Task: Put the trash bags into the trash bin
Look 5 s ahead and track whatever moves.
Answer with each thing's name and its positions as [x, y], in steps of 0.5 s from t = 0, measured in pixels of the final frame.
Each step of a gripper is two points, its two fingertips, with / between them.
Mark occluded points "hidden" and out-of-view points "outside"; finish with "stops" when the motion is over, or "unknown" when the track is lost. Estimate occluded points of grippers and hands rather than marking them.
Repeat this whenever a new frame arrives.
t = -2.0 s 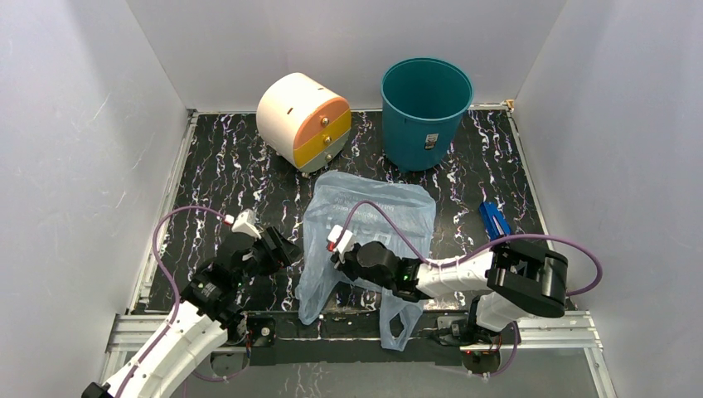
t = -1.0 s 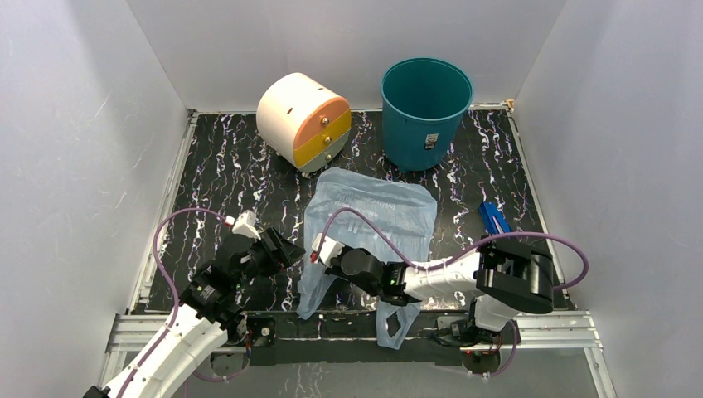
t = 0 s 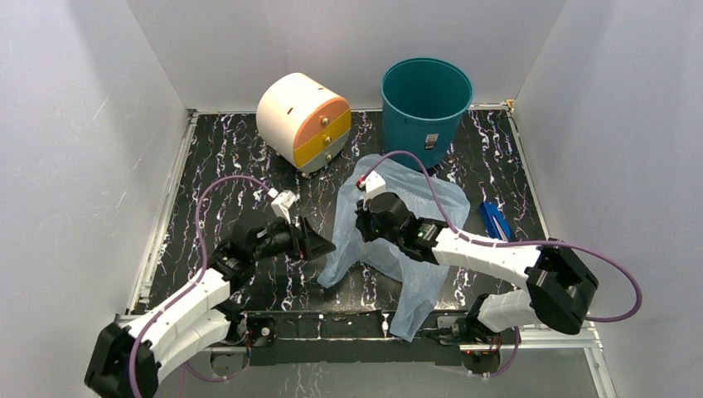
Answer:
robot's left gripper: [322, 243]/[335, 246] [339, 256]/[349, 262] [345, 261]/[354, 268] [351, 266]/[354, 269] [352, 264]/[352, 264] [350, 265]/[351, 266] [348, 261]/[354, 266] [357, 263]/[361, 267] [358, 263]/[359, 263] [350, 264]/[351, 265] [349, 264]/[349, 265]
robot's right gripper: [357, 222]/[357, 222] [361, 220]/[361, 220] [359, 223]/[359, 223] [362, 218]/[362, 218] [357, 233]/[373, 234] [350, 229]/[355, 234] [349, 232]/[349, 232] [350, 234]/[350, 234] [351, 235]/[355, 238] [385, 256]/[396, 257] [385, 301]/[397, 299]

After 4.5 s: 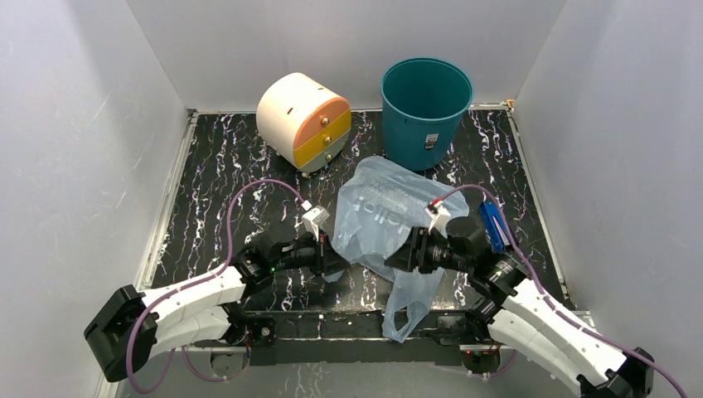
light blue plastic bag: [400, 231] [399, 230] [399, 229] [399, 228] [393, 222] [387, 216] [381, 211] [380, 211] [380, 211] [378, 209] [377, 206]
robot's left gripper: [350, 264]/[351, 265] [348, 264]/[349, 265] [347, 264]/[348, 265] [348, 263]/[349, 263] [344, 262]/[345, 262] [330, 257]/[332, 257] [327, 262]/[328, 262] stops
robot's right gripper: [385, 261]/[396, 261] [384, 302]/[397, 300] [379, 323]/[392, 317] [372, 330]/[381, 322] [376, 318]/[378, 317] [382, 253]/[382, 253] [364, 274]/[368, 273] [361, 287]/[371, 282] [364, 291]/[375, 284] [374, 294]/[385, 288] [378, 284]/[378, 284]

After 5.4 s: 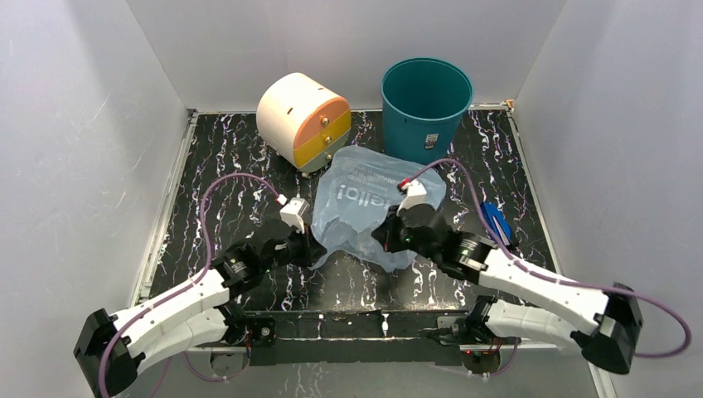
robot's left gripper: [325, 249]/[326, 249] [348, 252]/[348, 252] [363, 250]/[366, 252] [357, 249]/[362, 254] [363, 247]/[365, 248] [360, 253]/[360, 253] [360, 255]/[360, 255] [360, 253]/[360, 254] [360, 253]/[360, 254] [359, 248]/[361, 249] [348, 246]/[349, 247]
robot's right gripper: [373, 233]/[373, 233] [359, 242]/[359, 242] [351, 235]/[351, 235] [352, 231]/[352, 231] [350, 234]/[350, 234] [352, 236]/[353, 236] [346, 242]/[349, 242] [348, 239]/[350, 239] [350, 241]/[350, 241] [362, 238]/[362, 238] [382, 236]/[382, 236]

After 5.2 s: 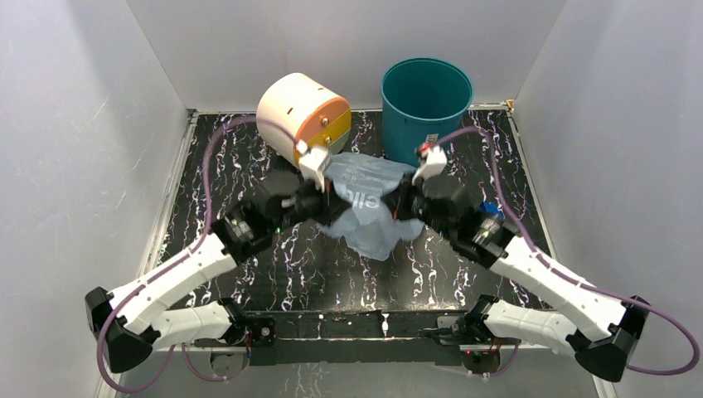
light blue plastic bag: [371, 201] [356, 186] [351, 189] [355, 175] [364, 199] [353, 217] [348, 214] [344, 212] [343, 188] [345, 164] [352, 178]
robot's left gripper: [350, 202]/[351, 203] [330, 252]/[331, 253] [327, 149]/[328, 150] [320, 287]/[321, 288] [309, 195]/[310, 197] [332, 200]/[333, 201] [320, 268]/[321, 269] [323, 228]/[324, 229] [347, 158]/[349, 159] [310, 261]/[311, 261] [318, 170]/[319, 171]
robot's right gripper: [383, 196]/[383, 196] [397, 247]/[397, 247] [405, 128]/[405, 128] [416, 258]/[416, 258] [425, 176]/[425, 176] [400, 172]/[400, 172] [408, 249]/[408, 249] [397, 207]/[397, 207] [350, 142]/[350, 142] [412, 244]/[412, 244] [424, 145]/[424, 145]

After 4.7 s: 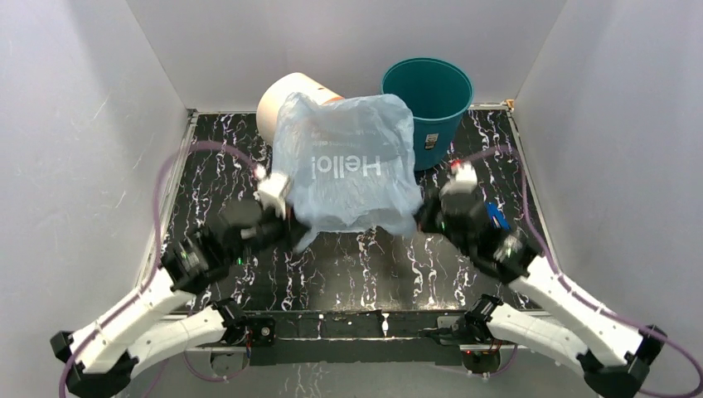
light blue plastic bag: [346, 166] [356, 188] [368, 203] [368, 207] [363, 206] [362, 206] [361, 206] [359, 207] [359, 214] [358, 222] [358, 228]
robot's left gripper: [311, 221]/[312, 222] [322, 245]/[323, 245] [350, 213]/[351, 214] [359, 211]/[360, 212] [357, 209]/[360, 210] [359, 208]/[361, 209] [355, 193]/[356, 193] [348, 186]/[351, 185] [341, 197]/[347, 195] [324, 252]/[332, 254] [332, 285]/[345, 285]
robot's right gripper: [412, 208]/[412, 208] [426, 210]/[426, 210] [432, 187]/[432, 187] [383, 201]/[383, 201] [374, 193]/[374, 193] [373, 193]/[373, 193] [371, 192]/[371, 192] [356, 197]/[358, 197] [364, 199]/[366, 199] [390, 206]/[392, 206] [384, 206]/[387, 207]

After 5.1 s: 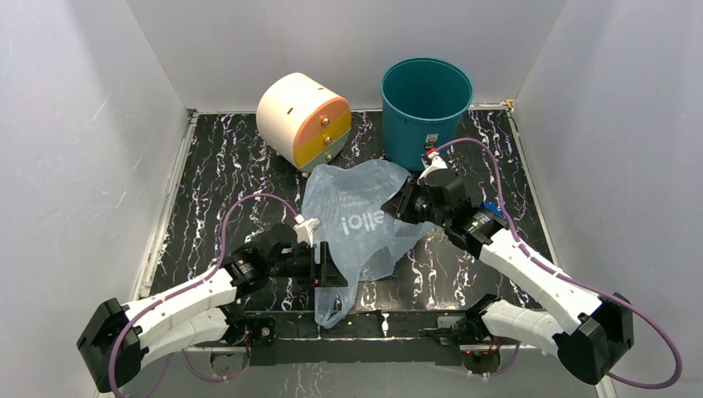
light blue plastic bag: [358, 228] [358, 227] [360, 221] [360, 207] [362, 204] stops
robot's left gripper: [334, 284]/[347, 283] [327, 292]/[345, 289] [343, 272]/[347, 271] [350, 219]/[351, 218] [347, 198]/[348, 198] [341, 200]/[342, 199] [343, 201]/[343, 201] [343, 202]/[343, 202] [352, 205]/[353, 205] [354, 202]/[355, 201] [355, 197]/[355, 196]
robot's right gripper: [383, 206]/[386, 207] [379, 207]/[382, 208] [376, 208]/[379, 209] [376, 204]/[380, 204] [373, 210]/[377, 210] [366, 225]/[374, 227] [355, 245]/[367, 244] [375, 232]/[375, 232] [364, 212]/[364, 212] [355, 222]/[360, 221] [353, 223]/[361, 223]

